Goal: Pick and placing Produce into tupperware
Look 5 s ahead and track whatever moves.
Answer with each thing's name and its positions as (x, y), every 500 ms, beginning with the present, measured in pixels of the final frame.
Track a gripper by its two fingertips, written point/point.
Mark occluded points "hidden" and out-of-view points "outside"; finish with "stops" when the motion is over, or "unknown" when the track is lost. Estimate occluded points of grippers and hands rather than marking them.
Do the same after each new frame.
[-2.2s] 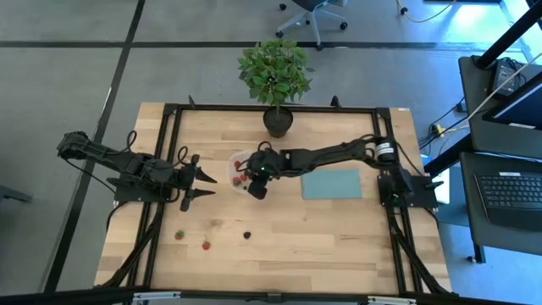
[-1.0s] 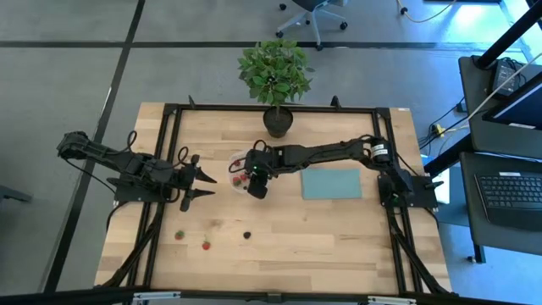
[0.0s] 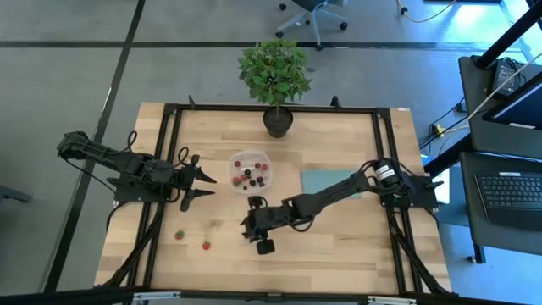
robot's right gripper: (243, 235)/(241, 226) (247, 234)/(245, 224) (246, 239)/(243, 224) (246, 240)/(244, 228) (246, 237)/(244, 231) (244, 219)/(244, 213) (248, 170)/(249, 164) (252, 171)/(254, 166) (254, 175)/(255, 170) (253, 176)/(254, 169) (250, 172)/(251, 165)

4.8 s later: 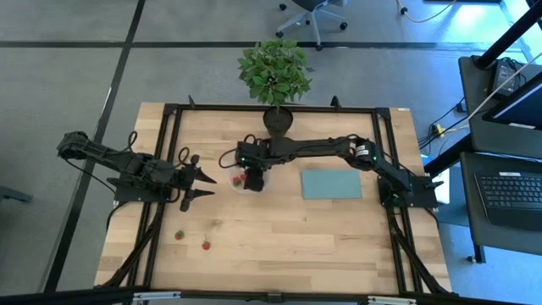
robot's left gripper: (217, 183)/(215, 193) (216, 184)/(215, 193) (215, 184)/(214, 193) (215, 184)/(214, 193) (216, 184)/(214, 193) (216, 184)/(214, 193) (214, 199)/(211, 207) (213, 215)/(211, 224) (208, 236)/(207, 246) stops
robot's right gripper: (250, 173)/(252, 166) (255, 171)/(256, 162) (275, 165)/(277, 156) (295, 162)/(297, 154) (316, 166)/(318, 158) (323, 168)/(324, 160) stops

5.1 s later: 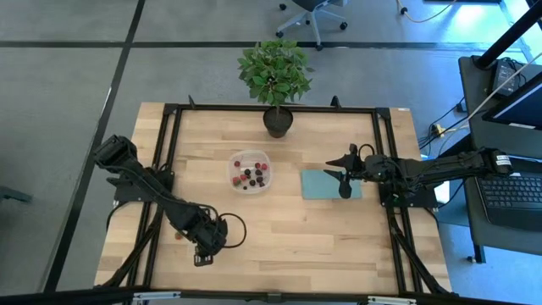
robot's left gripper: (209, 239)/(210, 249) (211, 234)/(211, 250) (206, 237)/(207, 253) (196, 240)/(205, 253) (198, 239)/(210, 249) (200, 238)/(212, 247) (200, 237)/(212, 247) (200, 238)/(212, 247) stops

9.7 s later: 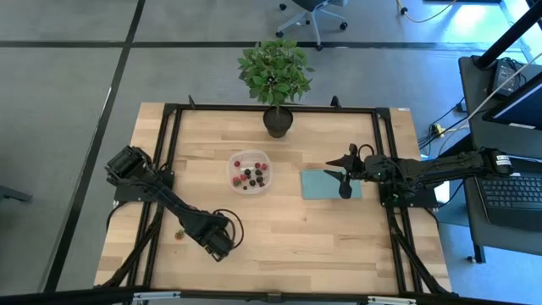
robot's left gripper: (208, 236)/(213, 242) (208, 235)/(214, 240) (209, 234)/(216, 238) (209, 235)/(215, 239) (209, 235)/(214, 239) (211, 234)/(214, 238) (226, 214)/(229, 220) (242, 173)/(244, 179) (251, 161)/(254, 166) stops

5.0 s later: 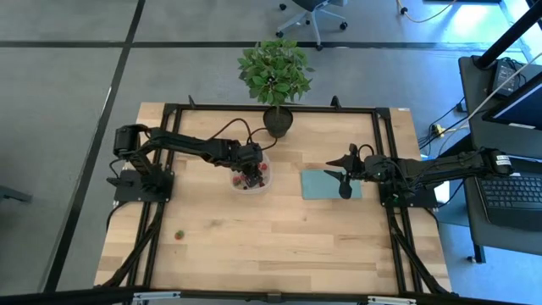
robot's left gripper: (252, 163)/(255, 168) (252, 163)/(255, 168) (251, 162)/(255, 169) (250, 162)/(254, 171) (229, 177)/(232, 187) (207, 205)/(210, 214) (185, 214)/(192, 221) (180, 223)/(187, 230) (180, 225)/(186, 233) stops

